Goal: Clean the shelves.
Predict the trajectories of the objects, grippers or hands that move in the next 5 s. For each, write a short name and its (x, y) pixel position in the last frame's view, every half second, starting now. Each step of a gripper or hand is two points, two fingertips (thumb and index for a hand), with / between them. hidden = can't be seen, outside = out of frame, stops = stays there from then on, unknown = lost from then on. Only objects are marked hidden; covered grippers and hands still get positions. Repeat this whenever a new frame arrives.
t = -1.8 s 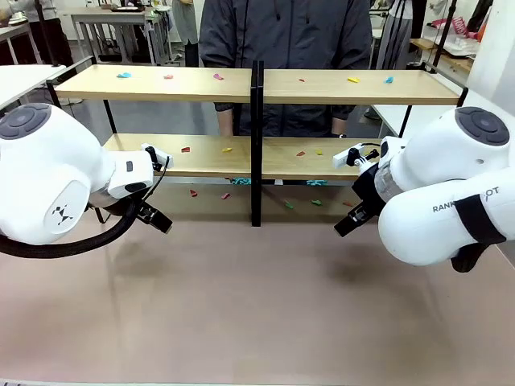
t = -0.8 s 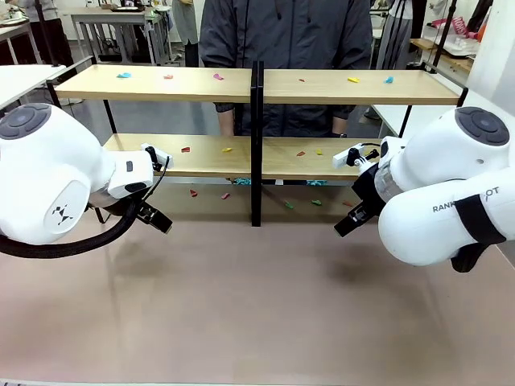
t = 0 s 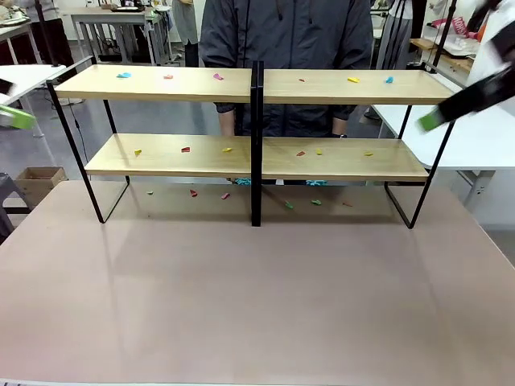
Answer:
turquoise microfiber duster: (271, 171) (271, 171) (260, 160) (255, 102) (228, 17) hidden hidden hidden (177, 1) (178, 17) (185, 22)
hand on the left: (237, 170)/(230, 179) (237, 170)/(230, 179) (231, 153)/(222, 162) (229, 84)/(220, 93) (238, 14)/(228, 15) outside outside outside (227, 2)/(208, 0) (228, 9)/(211, 13) (231, 8)/(214, 15)
robot's left gripper: (34, 125)/(18, 92) outside outside outside stops
robot's right gripper: (448, 118)/(412, 130) outside/(484, 73) outside/(491, 69) outside/(485, 74) outside/(482, 76) outside/(509, 59) outside outside outside outside outside

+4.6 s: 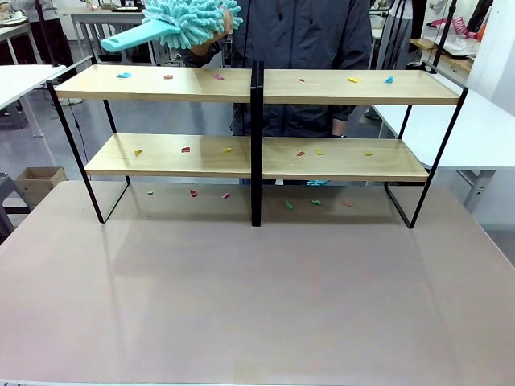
turquoise microfiber duster: (179, 20) (187, 22) (190, 19) (191, 16) (189, 18) (191, 20) (192, 21) (192, 20) (195, 19) (197, 18) (133, 18)
turquoise microfiber duster: (317, 173) (317, 173) (317, 173) (317, 173) (317, 173) (317, 173) (317, 173) (319, 173) (321, 173) (324, 173) (302, 173)
hand on the left: (229, 10)/(212, 16) (231, 8)/(215, 15) (232, 6)/(216, 13) (232, 6)/(216, 12) (231, 6)/(215, 13) (232, 9)/(216, 15) (233, 10)/(217, 16) (235, 9)/(219, 16) (239, 5)/(224, 15) (247, 10)/(234, 22) (283, 128)/(275, 138)
robot's left gripper: outside outside outside (91, 36)/(82, 62) (99, 30)/(93, 64) (155, 1)/(148, 54) (162, 6)/(155, 60) (171, 21)/(169, 42) (175, 34)/(174, 40) (176, 33)/(175, 40) (108, 35)/(110, 42)

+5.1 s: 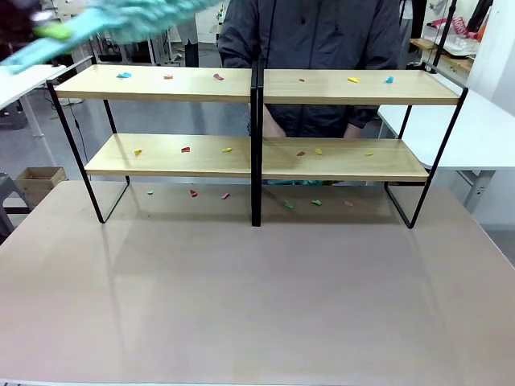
turquoise microfiber duster: (117, 18) (4, 0) (0, 2) (4, 4) (4, 4) (19, 10) (34, 15) (13, 32) (0, 48) (10, 18) (54, 1)
turquoise microfiber duster: (296, 173) hidden hidden hidden (251, 169) (260, 117) (269, 64) (275, 52) (290, 55) (366, 55) (408, 50)
yellow paper scrap: (353, 80) (353, 80) (353, 80) (353, 80) (353, 80) (353, 80) (353, 80) (353, 80) (353, 80) (427, 136) (472, 170)
blue paper scrap: (389, 80) (389, 80) (389, 80) (389, 80) (389, 80) (389, 80) (389, 80) (389, 80) (389, 80) (416, 156) (429, 203)
hand on the left: (291, 155)/(284, 165) (241, 171)/(236, 183) (229, 173)/(224, 184) (237, 172)/(234, 183) (250, 153)/(245, 162) (258, 98)/(251, 108) (265, 44)/(258, 54) (278, 20)/(269, 30) (307, 18)/(297, 28) (352, 24)/(348, 36) (371, 32)/(369, 45)
hand on the right: (330, 170)/(328, 183) (320, 177)/(324, 185) (334, 177)/(339, 185) (337, 175)/(340, 184) (338, 162)/(342, 173) (339, 161)/(343, 172) (339, 160)/(343, 170) (340, 159)/(344, 170) stops
robot's left gripper: (65, 39)/(68, 46) outside outside outside outside outside outside outside outside outside outside

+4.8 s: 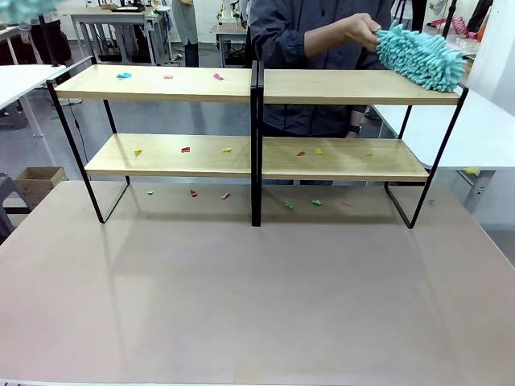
turquoise microfiber duster: (16, 0) (111, 3) (174, 30) (208, 64) (203, 67) (159, 65) (117, 64) (82, 64) (23, 60) (12, 49) (18, 32)
turquoise microfiber duster: (412, 55) (402, 43) (342, 94) (267, 169) hidden hidden hidden hidden (262, 167) (258, 140) (251, 108)
blue paper scrap: (124, 76) (124, 76) hidden hidden (124, 76) hidden hidden hidden hidden hidden (72, 209)
salmon paper scrap: (168, 77) (168, 77) hidden hidden hidden hidden hidden hidden hidden hidden (77, 194)
pink paper scrap: (218, 76) (218, 76) hidden hidden hidden hidden hidden hidden (50, 64) hidden hidden
hand on the left: (379, 27)/(378, 41) (358, 40)/(354, 51) (317, 91)/(311, 99) (269, 152)/(263, 161) (254, 159)/(249, 169) (248, 170)/(244, 180) (244, 173)/(240, 183) (248, 168)/(244, 180) (258, 144)/(253, 155) (255, 104)/(248, 114) (245, 66)/(237, 76)
hand on the right: (343, 158)/(347, 168) (344, 158)/(348, 168) (347, 158)/(352, 168) (351, 159)/(355, 169) (345, 160)/(349, 171) (340, 166)/(344, 177) (344, 173)/(347, 184) (344, 166)/(348, 177) (349, 161)/(353, 171) (353, 160)/(357, 170) (356, 160)/(361, 170)
robot's left gripper: outside outside (179, 67)/(174, 71) (200, 87)/(195, 91) (196, 93)/(191, 96) (147, 97)/(141, 100) (107, 87)/(101, 90) (73, 93)/(67, 96) outside outside outside

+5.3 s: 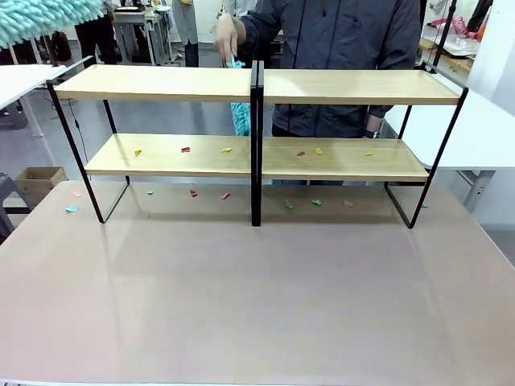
turquoise microfiber duster: (28, 14) (21, 17) (22, 14) (24, 10) (42, 29) (137, 127) (208, 195) (234, 204) (302, 224) (335, 235) (327, 245)
turquoise microfiber duster: (241, 95) (236, 91) (206, 103) (165, 118) (117, 123) hidden (177, 109) (237, 133) hidden hidden hidden
yellow paper scrap: (138, 152) (138, 152) (138, 152) (138, 152) hidden (100, 208) hidden hidden (100, 208) (100, 208) hidden
red paper scrap: (186, 150) (186, 150) (167, 150) (137, 157) (93, 187) hidden hidden hidden (101, 202) hidden (101, 202)
yellow paper scrap: (227, 150) (227, 150) (188, 151) (150, 152) hidden (88, 218) hidden hidden (88, 218) hidden hidden
hand on the left: (235, 55)/(228, 64) (230, 48)/(222, 55) (214, 57)/(203, 64) (193, 68)/(179, 73) (168, 68)/(151, 72) outside (194, 80)/(184, 83) (220, 110)/(214, 117) outside outside outside
hand on the right: (361, 159)/(365, 170) (359, 159)/(363, 170) (358, 159)/(362, 170) (358, 159)/(362, 170) (359, 159)/(363, 170) (359, 159)/(363, 170) (358, 160)/(362, 171) (352, 161)/(356, 172) (346, 162)/(350, 173) (348, 165)/(352, 176) (350, 167)/(354, 177)
robot's left gripper: outside outside outside outside outside outside (22, 221)/(29, 220) (55, 224)/(60, 223) (254, 265)/(248, 264) (312, 269)/(305, 268) (308, 287)/(301, 286)

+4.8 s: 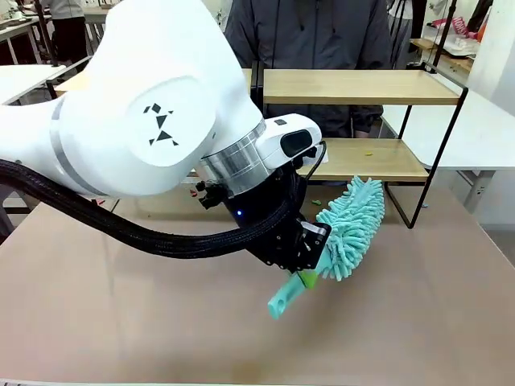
turquoise microfiber duster: (336, 241) (314, 251) (283, 249) (287, 242) (297, 236) (301, 236) (305, 236) (329, 232) (352, 228) (381, 224) (403, 220)
turquoise microfiber duster: hidden hidden hidden hidden (278, 92) (310, 117) (385, 133) (350, 125) (322, 117) hidden hidden
red paper scrap: hidden hidden (301, 154) hidden hidden hidden hidden hidden (395, 202) hidden hidden
yellow paper scrap: hidden (319, 151) (319, 151) (319, 151) hidden hidden hidden hidden (402, 201) hidden hidden
yellow paper scrap: (369, 154) (369, 154) (369, 154) (369, 154) (369, 154) (369, 154) hidden hidden (406, 198) (406, 198) hidden
hand on the left: outside outside outside (253, 66)/(244, 74) (272, 55)/(263, 61) (307, 73)/(299, 81) (360, 105)/(353, 113) (317, 106)/(310, 113) (282, 107)/(275, 114) outside outside
hand on the right: (350, 170)/(354, 180) (351, 162)/(355, 173) (349, 160)/(353, 170) (360, 160)/(364, 170) (357, 159)/(361, 170) (359, 159)/(363, 170) outside outside outside outside outside
robot's left gripper: (310, 282)/(303, 281) (301, 293)/(294, 293) (289, 283)/(282, 284) (293, 275)/(287, 276) (306, 272)/(300, 272) (309, 272)/(303, 272) (314, 273)/(309, 273) (346, 269)/(340, 268) (363, 263)/(357, 262) (380, 258)/(374, 257) (419, 244)/(413, 245)

